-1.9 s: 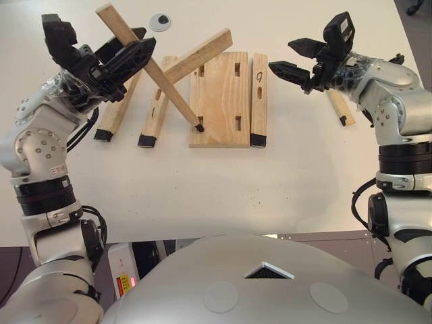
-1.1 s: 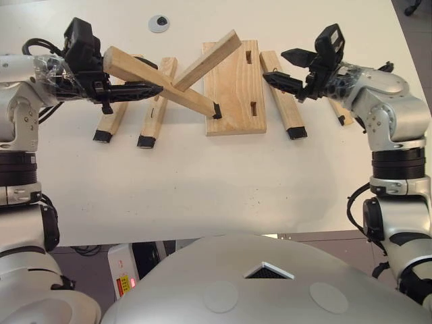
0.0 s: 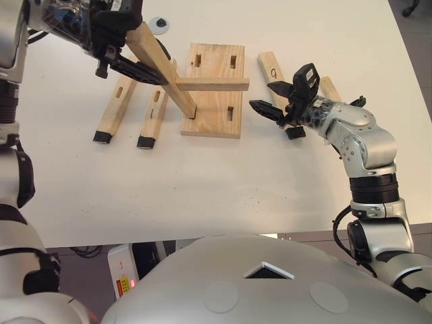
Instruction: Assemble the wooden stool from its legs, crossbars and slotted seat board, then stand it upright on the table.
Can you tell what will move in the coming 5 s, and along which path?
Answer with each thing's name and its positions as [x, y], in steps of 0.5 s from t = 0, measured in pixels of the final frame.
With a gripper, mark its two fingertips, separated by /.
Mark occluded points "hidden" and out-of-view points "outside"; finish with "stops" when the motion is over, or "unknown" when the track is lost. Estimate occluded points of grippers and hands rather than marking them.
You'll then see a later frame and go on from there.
wooden leg marked 1: [157, 103] [157, 103] [157, 103] [157, 103] [157, 103] [159, 103] [98, 3] hidden hidden hidden [265, 19]
left gripper: [169, 83]/[170, 59] [183, 97]/[180, 72] [144, 72]/[128, 38] [138, 94]/[111, 80] [160, 121]/[132, 112] [163, 131]/[144, 126] [110, 10]/[84, 15] outside [233, 0]/[203, 0] [226, 0]/[196, 0] outside
right gripper: [249, 102]/[267, 84] [252, 101]/[271, 84] [252, 101]/[271, 84] [291, 30]/[316, 26] [299, 25]/[325, 23] [301, 28]/[328, 27] [289, 0]/[314, 0] outside outside outside [280, 0]/[287, 0]

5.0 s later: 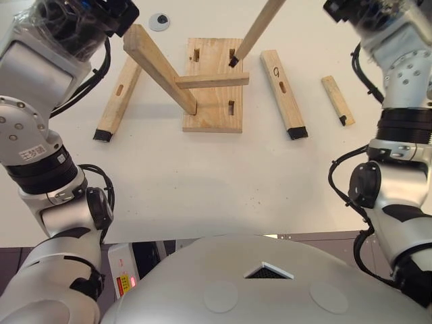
slotted wooden seat board: [213, 86] [215, 84] [217, 83] [217, 84] [217, 83] [218, 82] [216, 83] [214, 84] [208, 85] [201, 87] [194, 89]
wooden leg with black tip: [162, 71] [162, 70] [161, 68] [162, 70] [164, 65] [164, 62] [160, 64] [156, 65] [150, 68] [139, 76] [130, 83]
plain wooden crossbar: [212, 80] [212, 81] [211, 81] [213, 83] [213, 79] [212, 76] [207, 76] [204, 76] [199, 78] [191, 83] [183, 86]
wooden leg marked 1: [265, 19] [263, 35] [261, 50] [261, 55] [261, 55] [260, 56] [255, 61] [249, 67] [240, 70] [229, 74] [221, 78]
left gripper: outside outside [162, 0]/[125, 0] [216, 17]/[168, 0] [219, 87]/[206, 44] [221, 90]/[216, 60] [214, 85]/[210, 64] [208, 82]/[206, 67] [204, 85]/[202, 70] [197, 91]/[195, 76] [189, 99]/[189, 82]
right gripper: [280, 0]/[287, 0] [265, 23]/[271, 13] [251, 46]/[254, 25] [247, 55]/[251, 32] [247, 55]/[252, 32] [246, 56]/[252, 32] [241, 65]/[246, 40] [235, 73]/[239, 46] [227, 78]/[230, 50] [215, 83]/[218, 55] [207, 88]/[209, 59]

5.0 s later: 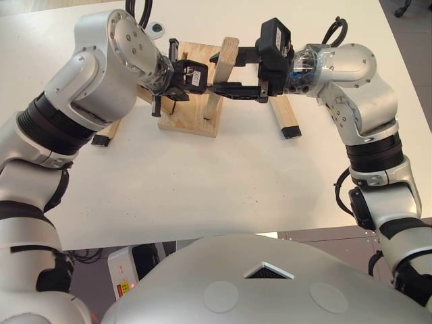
slotted wooden seat board: [194, 89] [194, 89] [178, 96] [175, 95] [175, 95] [175, 95] [174, 95] [172, 93] [169, 92] [167, 93] [175, 96]
wooden leg with black tip: [130, 83] [130, 83] [110, 105] [107, 103] [106, 101] [105, 98] [103, 97] [97, 92] [91, 88] [85, 85] [86, 74]
plain wooden crossbar: [183, 86] [183, 86] [166, 99] [160, 96] [161, 95] [160, 96] [158, 94] [152, 94] [145, 93] [138, 95] [133, 92]
wooden leg marked 1: [221, 78] [220, 78] [205, 83] [203, 81] [203, 81] [201, 81] [198, 76] [192, 77] [187, 78] [179, 84] [167, 96]
left gripper: [189, 99]/[189, 82] [188, 100]/[188, 82] [194, 113]/[188, 86] [184, 108]/[177, 85] [184, 103]/[178, 86] [184, 105]/[179, 88] [183, 103]/[178, 86] outside outside outside [55, 79]/[48, 78]
right gripper: [207, 88]/[209, 59] [206, 88]/[209, 59] [190, 95]/[190, 67] [188, 93]/[188, 65] [187, 93]/[188, 65] [185, 94]/[187, 66] [178, 105]/[184, 70] [189, 102]/[196, 72] [200, 98]/[208, 75] [191, 94]/[200, 73] [189, 80]/[194, 62]

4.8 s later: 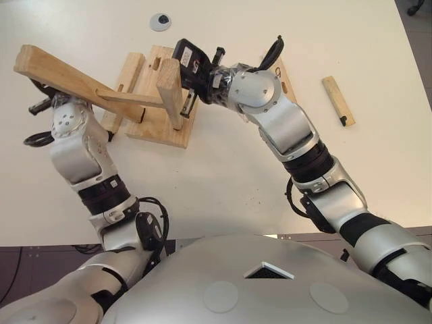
slotted wooden seat board: [167, 97] [187, 96] [190, 103] [189, 107] [192, 101] [197, 95] [200, 95] [202, 99] [205, 103] stops
wooden leg with black tip: [80, 85] [96, 57] [103, 50] [120, 42] [143, 32] [167, 24] [191, 16] [205, 19] [225, 23] stops
plain wooden crossbar: [133, 99] [133, 82] [126, 79] [127, 73] [134, 54] [144, 35] [161, 23] [172, 23] [189, 21] stops
wooden leg marked 1: [172, 92] [160, 101] [138, 110] [116, 103] [111, 78] [113, 53] [128, 36] [139, 33] [154, 29] stops
wooden leg with black tip: [120, 97] [120, 97] [119, 99] [115, 101] [112, 98] stops
left gripper: [37, 76]/[30, 76] [81, 83]/[74, 81] [124, 112]/[119, 108] [139, 122]/[135, 118] [157, 130]/[154, 127] [174, 134]/[171, 130] [180, 114]/[177, 111] [177, 113]/[175, 109] [160, 103]/[157, 99] [138, 92]/[134, 89] [138, 97]/[134, 94]
right gripper: [169, 91]/[177, 69] [218, 63]/[219, 52] [238, 82]/[237, 77] [241, 106]/[241, 102] [238, 87]/[238, 83] [231, 69]/[231, 65] [217, 92]/[218, 88] [241, 96]/[242, 92] [273, 102]/[274, 99] [330, 92]/[336, 86] [331, 115]/[347, 104]

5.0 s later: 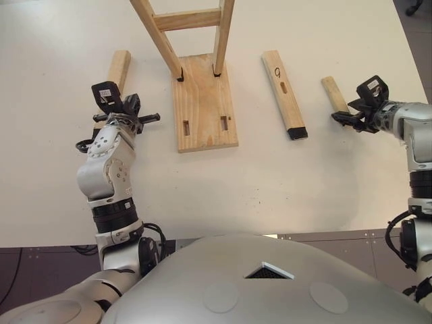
wooden crossbar with black tape: [338, 101] hidden hidden [254, 1] [233, 8] [165, 30] [93, 53] [72, 57] [86, 67] [100, 76] [91, 72]
left gripper: [138, 97]/[134, 94] [172, 43]/[161, 42] [205, 0]/[189, 0] [236, 0]/[221, 0] [221, 0]/[207, 0] [154, 12]/[138, 13] [83, 26]/[66, 29] [57, 33]/[42, 38] [72, 47]/[58, 52] [95, 62]/[80, 67] [114, 93]/[103, 92]
right gripper: [331, 115]/[347, 104] [303, 51]/[321, 46] [275, 3]/[295, 0] [249, 18]/[266, 1] [234, 44]/[250, 28] [243, 68]/[261, 49] [251, 92]/[272, 71] stops

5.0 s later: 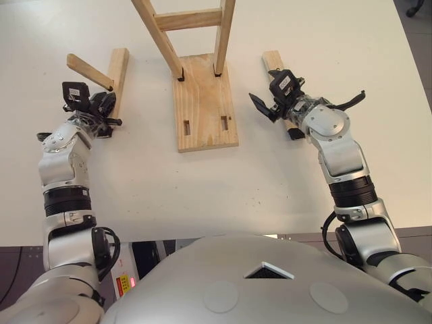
wooden leg with black tip: [113, 92] [117, 90] [120, 88] [96, 60] [57, 14] [126, 7] [194, 0] [201, 2] [206, 3] [181, 3] [205, 7]
wooden crossbar with black tape: [91, 72] [119, 87] [147, 101] [113, 63] [54, 1] hidden hidden hidden hidden hidden hidden
left gripper: [114, 93]/[103, 92] [118, 103]/[101, 102] [121, 113]/[99, 111] [94, 87]/[80, 88] [56, 47]/[45, 53] [118, 23]/[106, 26] [181, 0]/[167, 0] [187, 14]/[171, 14] [192, 23]/[174, 25] [173, 10]/[158, 10] [192, 14]/[175, 15]
right gripper: [248, 93]/[269, 71] [249, 94]/[270, 73] [250, 96]/[271, 75] [247, 73]/[268, 54] [244, 34]/[267, 18] outside outside outside outside outside outside

